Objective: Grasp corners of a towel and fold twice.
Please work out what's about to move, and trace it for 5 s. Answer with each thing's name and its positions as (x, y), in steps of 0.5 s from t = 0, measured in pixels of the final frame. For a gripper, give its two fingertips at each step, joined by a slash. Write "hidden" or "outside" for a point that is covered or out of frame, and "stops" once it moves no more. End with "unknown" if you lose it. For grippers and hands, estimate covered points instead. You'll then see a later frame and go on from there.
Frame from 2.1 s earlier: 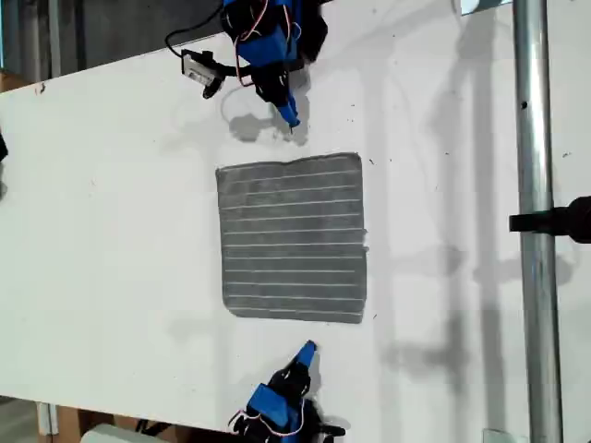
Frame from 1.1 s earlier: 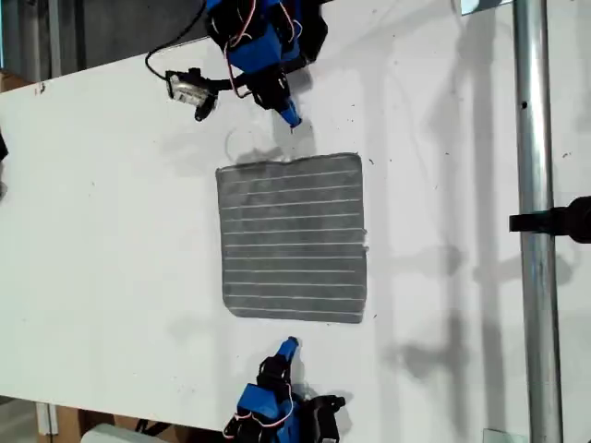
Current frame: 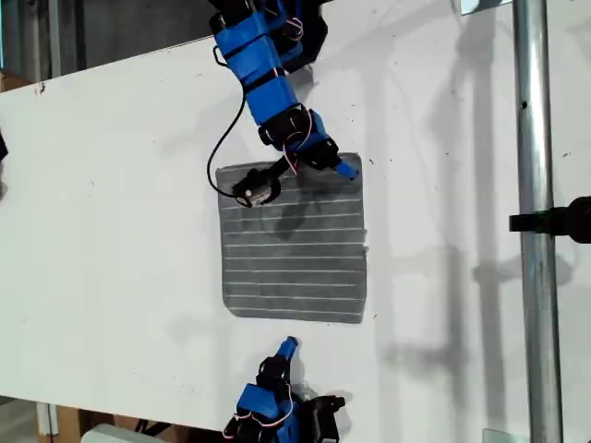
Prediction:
gray striped towel: (293, 239) (293, 239) (292, 239) (292, 240) (292, 240) (292, 240) (292, 240) (289, 240) (289, 242) (289, 244) (267, 246)
robot's left gripper: (294, 335)/(294, 335) (294, 335)/(294, 335) (294, 335)/(294, 335) (286, 339)/(286, 339) (329, 315)/(327, 317) (338, 313)/(312, 328) (344, 311)/(328, 324) (346, 308)/(345, 309) (364, 315)/(364, 316) (307, 302)/(306, 303) (246, 303)/(246, 303)
robot's right gripper: (323, 150)/(344, 172) (332, 153)/(349, 171) (330, 160)/(331, 161) (330, 161)/(331, 162) (331, 162)/(331, 162) (331, 162)/(331, 163) (333, 162)/(333, 163) (332, 163)/(332, 163) (348, 157)/(348, 157) (286, 169)/(286, 169) (228, 177)/(228, 177)

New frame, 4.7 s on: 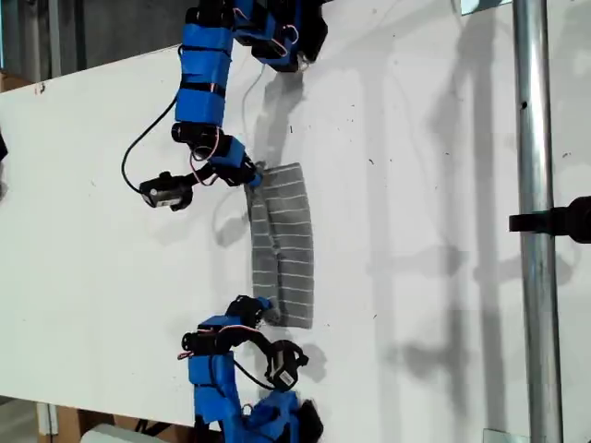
gray striped towel: (282, 246) (257, 246) (268, 247) (278, 246) (284, 246) (284, 246) (283, 238) (286, 204) (294, 162) (291, 175) (288, 188)
robot's left gripper: (272, 301)/(271, 302) (241, 305)/(241, 305) (287, 311)/(287, 311) (290, 328)/(284, 343) (296, 346)/(293, 355) (309, 336)/(308, 344) (312, 339)/(310, 347) stops
robot's right gripper: (252, 174)/(252, 174) (220, 178)/(220, 179) (270, 172)/(270, 172) (275, 147)/(290, 166) (261, 110)/(271, 140) (275, 143)/(275, 172) (274, 181)/(274, 200) (273, 117)/(273, 117) (275, 144)/(275, 145) (274, 195)/(276, 207) (256, 194)/(262, 233)

